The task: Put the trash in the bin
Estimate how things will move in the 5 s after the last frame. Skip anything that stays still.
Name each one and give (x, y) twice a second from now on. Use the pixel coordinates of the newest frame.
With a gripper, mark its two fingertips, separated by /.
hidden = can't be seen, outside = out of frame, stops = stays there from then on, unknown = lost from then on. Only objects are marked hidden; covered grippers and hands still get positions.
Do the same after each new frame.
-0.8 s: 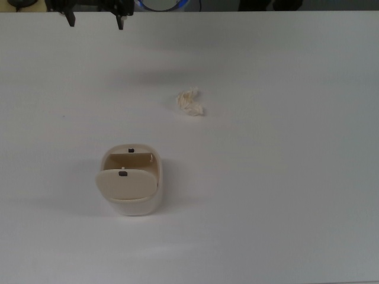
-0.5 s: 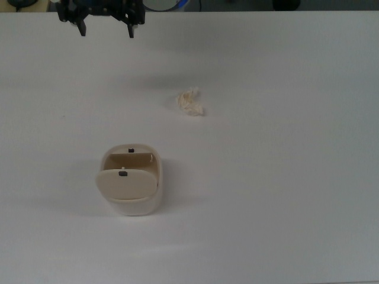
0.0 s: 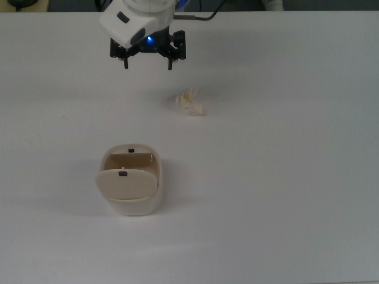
crumpled white tissue: (189, 102) (189, 102) (189, 102) (189, 102) (192, 105) (186, 116) (159, 122) (121, 143) hidden hidden hidden
gripper: (128, 65)/(168, 67) (151, 82)/(186, 87) (164, 84)/(196, 89) (171, 95)/(201, 101) (177, 102)/(194, 106) (185, 113)/(187, 114) (149, 121)/(152, 122) (116, 120)/(122, 123) (106, 117)/(131, 132) (100, 96)/(137, 115) (104, 64)/(145, 70)

